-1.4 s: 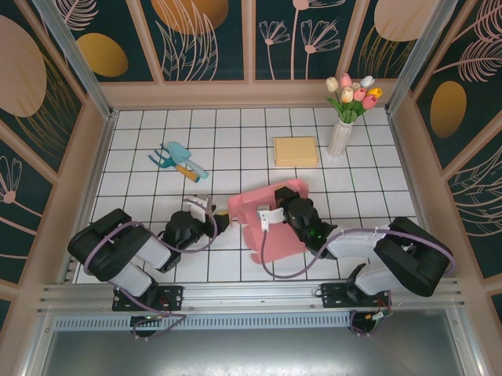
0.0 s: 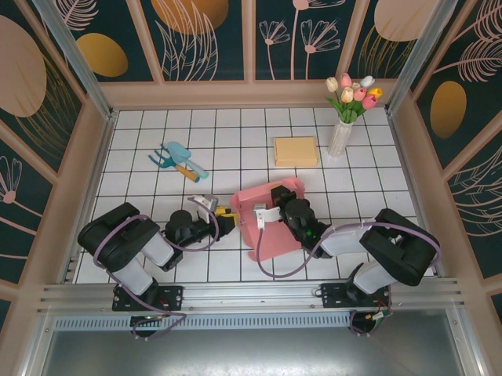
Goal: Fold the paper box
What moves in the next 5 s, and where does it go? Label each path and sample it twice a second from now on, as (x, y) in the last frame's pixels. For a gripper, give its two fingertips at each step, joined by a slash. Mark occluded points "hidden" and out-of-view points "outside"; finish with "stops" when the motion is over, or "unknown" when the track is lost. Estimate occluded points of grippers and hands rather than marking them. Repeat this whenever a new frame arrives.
pink paper box: (271, 217) (271, 218) (271, 217) (271, 215) (268, 211) (264, 211) (264, 210) (269, 210) (271, 212) (275, 217) (274, 219)
robot's left gripper: (231, 211)/(237, 215) (231, 210)/(238, 215) (231, 212)/(239, 217) (234, 217)/(242, 223) (225, 205)/(236, 210) (219, 195)/(232, 199) (210, 203)/(221, 209) (216, 206)/(228, 212) (230, 205)/(240, 212) (240, 208)/(248, 215) (238, 205)/(247, 211)

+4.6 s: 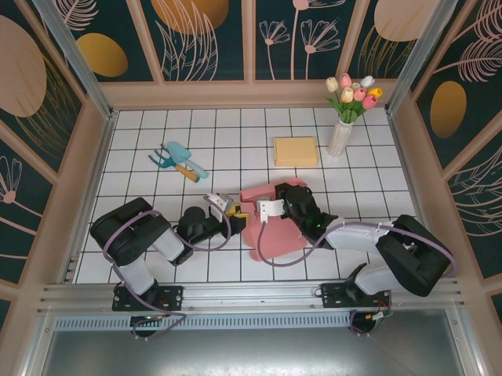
pink paper box: (275, 219) (273, 220) (271, 220) (269, 219) (266, 217) (262, 215) stops
robot's left gripper: (240, 208)/(248, 215) (238, 204)/(247, 210) (238, 204)/(248, 209) (238, 197)/(247, 199) (237, 193)/(239, 193) (231, 193)/(239, 192) (232, 194)/(239, 194) (236, 193)/(238, 193) (226, 196)/(238, 196) (234, 191)/(236, 191) (230, 192)/(232, 192)
robot's right gripper: (277, 187)/(277, 186) (275, 191)/(275, 191) (276, 194)/(276, 193) (275, 194)/(275, 193) (272, 193)/(272, 193) (271, 193)/(271, 193) (272, 194)/(272, 193) (275, 192)/(275, 191) (273, 192)/(273, 192) (272, 192)/(272, 192) (272, 199)/(274, 194)

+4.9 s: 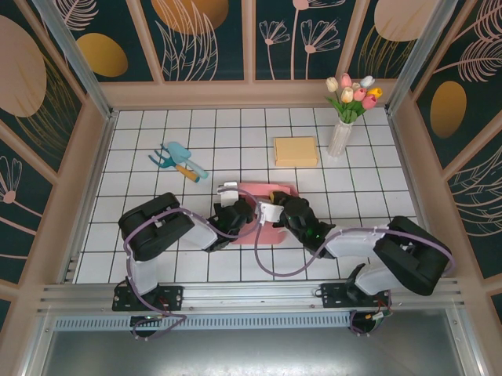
pink paper box: (263, 212) (259, 209) (251, 214) (251, 217) (253, 221) (255, 219) (256, 220) (255, 220) (253, 220) stops
robot's left gripper: (232, 192)/(234, 192) (229, 191)/(231, 191) (226, 196)/(228, 195) (226, 199)/(227, 199) (228, 201)/(229, 201) (228, 201)/(230, 201) (228, 201)/(230, 201) (229, 202)/(231, 202) (227, 201)/(229, 201) (226, 202)/(228, 202) (224, 203)/(225, 203)
robot's right gripper: (271, 198)/(272, 194) (282, 191)/(289, 185) (272, 187)/(283, 186) (263, 193)/(275, 193) (260, 202)/(271, 202) (274, 201)/(287, 201) (283, 202)/(296, 203) (275, 206)/(286, 205) (260, 210)/(271, 207) (265, 210)/(278, 206) (289, 193)/(307, 184)

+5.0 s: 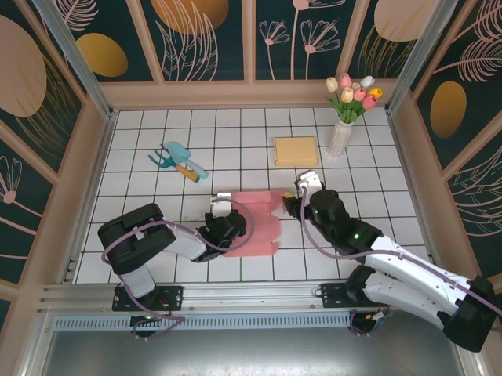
robot's right gripper: (288, 193)/(306, 185) (301, 199)/(311, 183) (286, 213)/(290, 196) (281, 212)/(285, 195) (277, 216)/(281, 201) (274, 216)/(277, 201) (279, 213)/(280, 195) (294, 211)/(297, 193) (285, 213)/(287, 195) (280, 212)/(282, 196) (277, 214)/(279, 200)

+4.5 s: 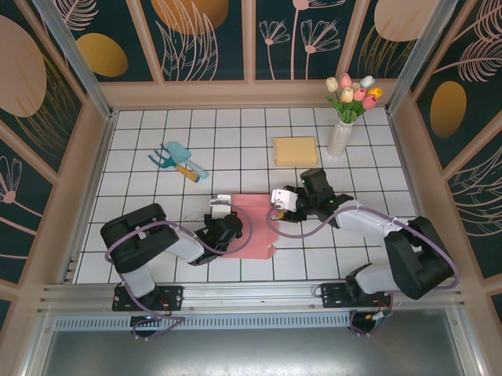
pink paper box: (249, 226) (248, 226) (247, 226) (246, 226) (246, 225) (250, 222) (253, 219) (252, 216) stops
robot's right gripper: (280, 212)/(282, 196) (277, 214)/(279, 200) (272, 217)/(274, 207) (270, 219)/(273, 209) (267, 212)/(270, 207) (266, 214)/(272, 206) (265, 203)/(273, 197) (266, 192)/(269, 190) (270, 187)/(272, 187) (260, 194)/(270, 190) (257, 189)/(271, 180)

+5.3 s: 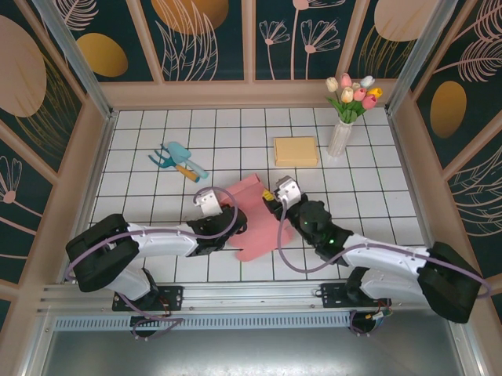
pink paper box: (252, 215) (258, 215) (253, 215) (245, 205) (246, 209) (250, 210) (252, 210) (247, 204) (247, 203) (253, 206) (254, 206)
robot's left gripper: (223, 208)/(225, 208) (234, 191)/(236, 192) (246, 178)/(247, 179) (256, 177)/(255, 178) (272, 203)/(268, 205) (283, 200)/(276, 204) (276, 173)/(279, 183) (230, 165)/(246, 176) (244, 177)/(254, 186) (248, 179)/(254, 186) (252, 184)/(252, 185)
robot's right gripper: (267, 189)/(280, 180) (301, 181)/(316, 177) (320, 184)/(336, 183) (322, 186)/(338, 185) (325, 187)/(342, 185) (327, 186)/(344, 185) (327, 186)/(345, 186) (313, 191)/(331, 188) (305, 195)/(322, 190) (294, 196)/(312, 186) (297, 179)/(311, 164)

